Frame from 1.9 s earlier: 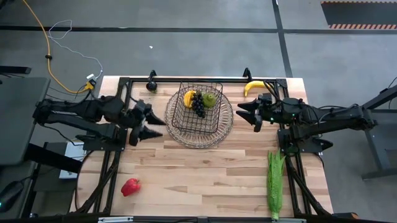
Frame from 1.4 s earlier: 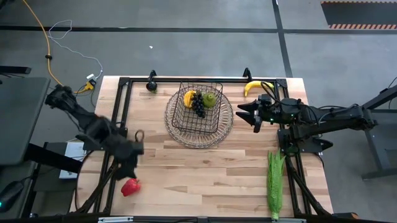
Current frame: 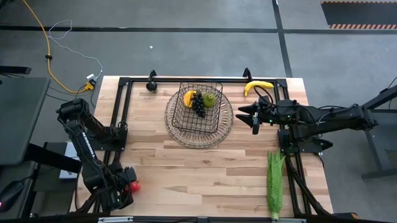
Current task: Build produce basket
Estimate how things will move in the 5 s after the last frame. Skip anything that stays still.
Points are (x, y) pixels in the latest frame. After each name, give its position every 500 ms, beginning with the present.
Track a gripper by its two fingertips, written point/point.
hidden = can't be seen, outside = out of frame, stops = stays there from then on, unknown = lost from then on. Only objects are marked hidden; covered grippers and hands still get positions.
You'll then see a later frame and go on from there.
red bell pepper: (130, 187) (132, 185) (134, 183) (143, 171) (161, 134) (180, 106) (194, 108) (195, 106) (195, 113) (193, 121) (194, 121)
robot's left gripper: (126, 180)/(130, 193) (128, 179)/(132, 191) (132, 178)/(135, 189) (139, 174)/(140, 182) (158, 123)/(162, 131) (180, 103)/(182, 111) (193, 110)/(193, 116) (189, 104)/(194, 109) (192, 109)/(196, 116) (186, 106)/(192, 116) (186, 86)/(191, 96)

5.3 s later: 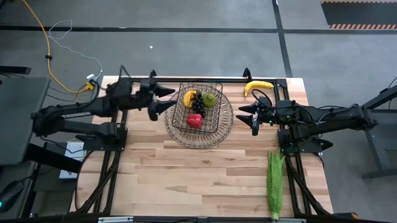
long green leafy vegetable: (275, 184) (275, 184) (275, 184) (275, 184) (275, 184) (275, 184) (275, 184) (274, 183) (273, 183) (272, 180) (236, 136)
robot's left gripper: (175, 90)/(177, 101) (168, 91)/(169, 101) (168, 91)/(169, 102) (170, 100)/(168, 113) stops
robot's right gripper: (236, 116)/(238, 109) (236, 116)/(238, 109) (236, 116)/(238, 109) (236, 117)/(238, 109) (236, 116)/(238, 109) (240, 131)/(242, 128) (273, 186)/(281, 183) (275, 191)/(284, 189) (272, 189)/(281, 187) (273, 186)/(274, 185) (239, 147)/(239, 147)

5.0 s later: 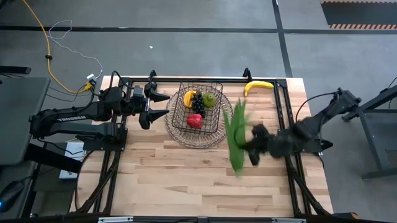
long green leafy vegetable: (236, 136) (222, 82) (216, 93) (212, 100) stops
robot's right gripper: (239, 147)/(239, 147) (221, 95)/(221, 95) (212, 104)/(212, 104) (212, 107)/(213, 106) (211, 107)/(217, 104) (226, 95)/(232, 90) (233, 113)/(236, 106) (246, 89)/(253, 90) (245, 84)/(252, 88) stops

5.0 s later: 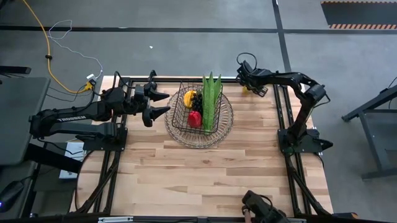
yellow banana: (255, 84) (257, 87) (239, 88) (220, 92) (203, 100) (192, 106) (186, 110) stops
robot's right gripper: (245, 85)/(251, 89) (244, 88)/(250, 91) (235, 79)/(238, 78) (226, 117)/(227, 114) (209, 113)/(210, 110) (187, 120)/(189, 118) (186, 122)/(188, 120) (184, 124)/(190, 118) (212, 109)/(217, 99) (228, 116)/(230, 106) (229, 119)/(230, 107)

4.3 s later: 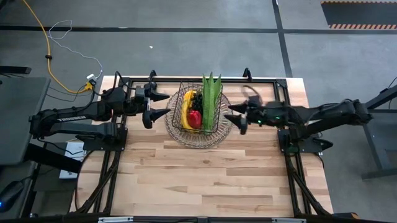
dark purple mangosteen: (151, 87) hidden hidden hidden (151, 87) (151, 87) (151, 87) hidden hidden hidden (166, 66)
robot's left gripper: (170, 97)/(171, 109) (170, 98)/(171, 110) (162, 86)/(169, 93) (146, 86)/(157, 86) (146, 87)/(157, 83) (147, 86)/(157, 82) (150, 89)/(161, 87) (153, 87)/(162, 86) (151, 82)/(160, 81) (152, 87)/(159, 87) (158, 73)/(165, 74)

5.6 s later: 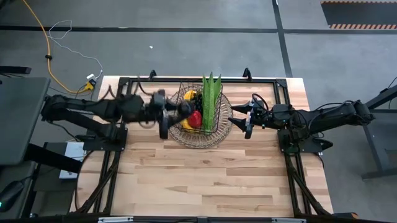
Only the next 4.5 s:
dark purple mangosteen: (185, 108) (185, 115) (183, 117) (182, 116) (184, 115) (188, 114) (188, 115) (187, 117) (190, 116) (197, 112)
robot's left gripper: (186, 104)/(187, 113) (191, 118)/(192, 127) (182, 115)/(183, 123) (183, 115)/(184, 123) (184, 110)/(186, 118) (188, 112)/(189, 121) (188, 112)/(189, 121) (188, 113)/(189, 123) (187, 115)/(188, 124) (195, 106)/(198, 114)

